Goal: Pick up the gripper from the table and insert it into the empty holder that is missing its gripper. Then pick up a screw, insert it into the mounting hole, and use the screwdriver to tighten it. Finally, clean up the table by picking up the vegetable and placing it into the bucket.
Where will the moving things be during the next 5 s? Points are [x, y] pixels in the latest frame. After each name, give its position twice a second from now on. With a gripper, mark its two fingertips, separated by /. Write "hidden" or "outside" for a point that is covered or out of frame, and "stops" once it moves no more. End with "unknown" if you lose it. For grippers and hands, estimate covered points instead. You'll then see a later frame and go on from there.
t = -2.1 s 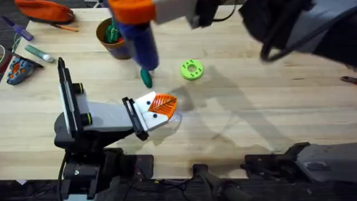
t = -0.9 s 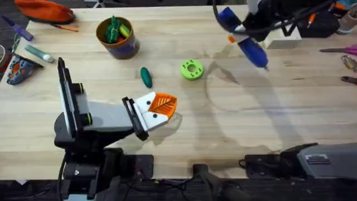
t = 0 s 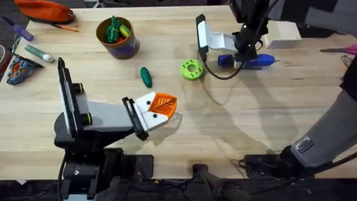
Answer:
left gripper: [176, 98]/[177, 99] [176, 98]/[177, 99] [176, 98]/[177, 99] [176, 98]/[177, 99] [176, 98]/[177, 99] [176, 96]/[178, 101] [172, 90]/[182, 108] [166, 83]/[184, 112] [147, 75]/[173, 96] [115, 67]/[152, 77] [112, 70]/[146, 72]
right gripper: [239, 66]/[239, 56] [235, 76]/[232, 47] [234, 77]/[230, 46] [230, 26]/[245, 0] [252, 42]/[284, 16] [269, 57]/[314, 31] [264, 67]/[306, 47] [260, 75]/[299, 59] stops

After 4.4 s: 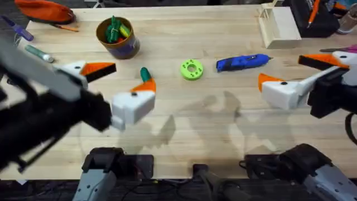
dark green toy cucumber: [146, 78] [146, 78] [146, 78] [146, 78] [146, 78] [135, 62] [116, 37] [99, 16] [98, 20] [104, 27] [104, 28]
left gripper: [115, 66]/[153, 78] [113, 70]/[148, 73] [110, 73]/[142, 69] [125, 79]/[152, 74] [134, 83]/[157, 77] [126, 66]/[144, 62] [109, 37]/[123, 36] [94, 14]/[104, 15] [93, 17]/[103, 19] [100, 22]/[109, 24] [101, 23]/[110, 25]

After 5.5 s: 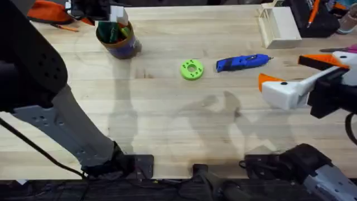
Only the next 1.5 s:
left gripper: [94, 25]/[120, 27] [93, 25]/[118, 27] outside [84, 37]/[121, 43]

